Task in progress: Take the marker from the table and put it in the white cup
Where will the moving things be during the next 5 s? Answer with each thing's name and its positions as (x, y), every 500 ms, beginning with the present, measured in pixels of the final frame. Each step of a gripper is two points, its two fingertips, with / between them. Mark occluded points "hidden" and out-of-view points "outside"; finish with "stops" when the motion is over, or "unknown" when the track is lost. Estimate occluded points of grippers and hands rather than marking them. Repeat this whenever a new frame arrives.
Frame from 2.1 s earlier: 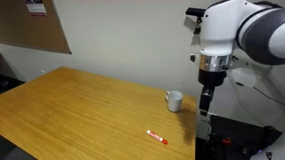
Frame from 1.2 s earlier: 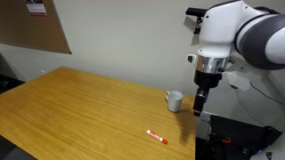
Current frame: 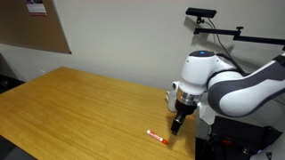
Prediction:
red and white marker: (157, 137) (157, 137) (157, 137) (157, 137) (157, 137) (157, 137) (157, 137) (157, 137) (158, 133) (159, 130) (160, 124)
gripper: (181, 120)/(174, 133) (177, 125)/(170, 137) (173, 127)/(165, 140) (169, 131)/(160, 143) (166, 133)/(157, 145) (163, 134)/(154, 146) (161, 133)/(153, 145) (160, 134)/(153, 144) (156, 136)/(154, 140) (157, 132)/(155, 134) (160, 123)/(159, 125)

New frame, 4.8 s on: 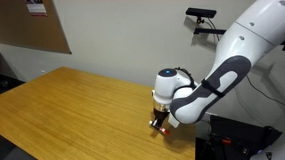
red and white marker: (159, 128) (162, 118) (164, 107) (163, 98) (159, 89) (157, 79) (159, 71) (162, 63) (165, 66) (168, 67) (172, 69)
gripper: (159, 126)/(157, 129) (162, 117)/(160, 120) (162, 105)/(161, 108) (162, 96)/(160, 99) (157, 88)/(156, 90) (157, 78)/(154, 80) (157, 68)/(154, 69) (164, 62)/(160, 63) (167, 66)/(164, 66) (170, 65)/(166, 65) (176, 67)/(173, 67)

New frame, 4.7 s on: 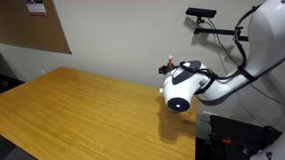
red and white marker: (170, 67) (173, 71) (177, 74) (177, 77) (177, 80) (177, 83) (177, 84) hidden hidden hidden (175, 101)
gripper: (172, 66)/(168, 66) (178, 68)/(174, 68) (180, 72)/(176, 72) (180, 76)/(177, 76) (180, 79)/(176, 79) (180, 81)/(177, 81) (181, 82)/(175, 83) (184, 82)/(171, 84) (183, 74)/(168, 77) (178, 66)/(163, 70) (169, 67)/(155, 72)

